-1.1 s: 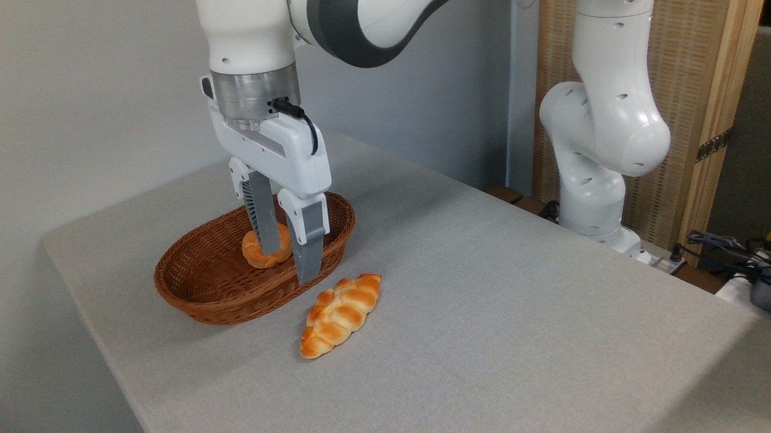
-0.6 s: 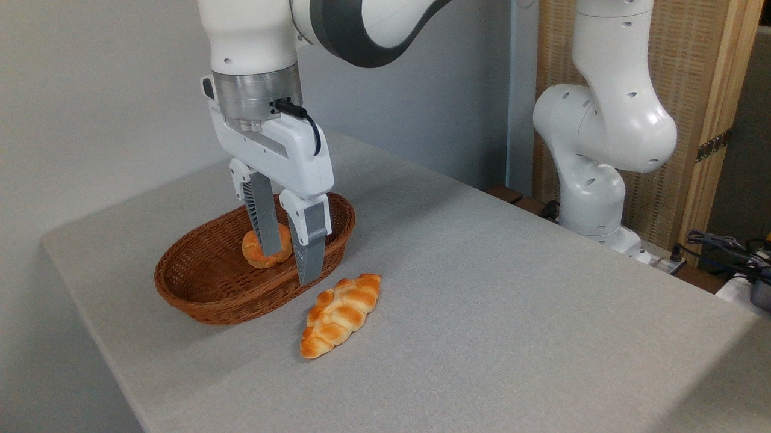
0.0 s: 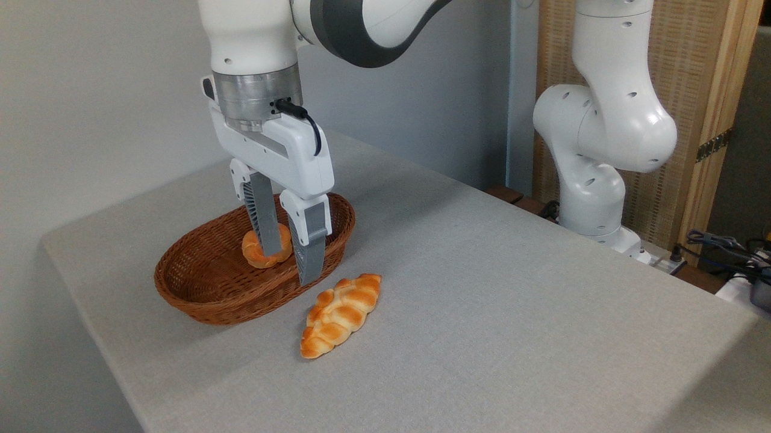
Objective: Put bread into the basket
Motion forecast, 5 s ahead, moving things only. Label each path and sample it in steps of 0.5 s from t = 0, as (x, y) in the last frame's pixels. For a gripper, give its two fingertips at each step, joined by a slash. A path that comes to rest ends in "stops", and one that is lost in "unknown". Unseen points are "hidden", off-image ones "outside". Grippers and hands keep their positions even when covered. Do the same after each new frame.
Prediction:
braided bread loaf: (340, 314) (340, 314) (340, 314) (340, 314) (340, 314) (340, 314) (340, 313) (330, 303) (307, 280) (271, 238) (275, 259)
robot gripper: (273, 253)/(307, 281) (280, 253)/(314, 281) (299, 259)/(334, 286) (317, 283)/(353, 311) (315, 297)/(350, 325) (316, 300)/(350, 328) (320, 302)/(347, 325) (314, 292)/(334, 310) (293, 265)/(310, 281) (256, 216)/(273, 236) (252, 213)/(277, 243)

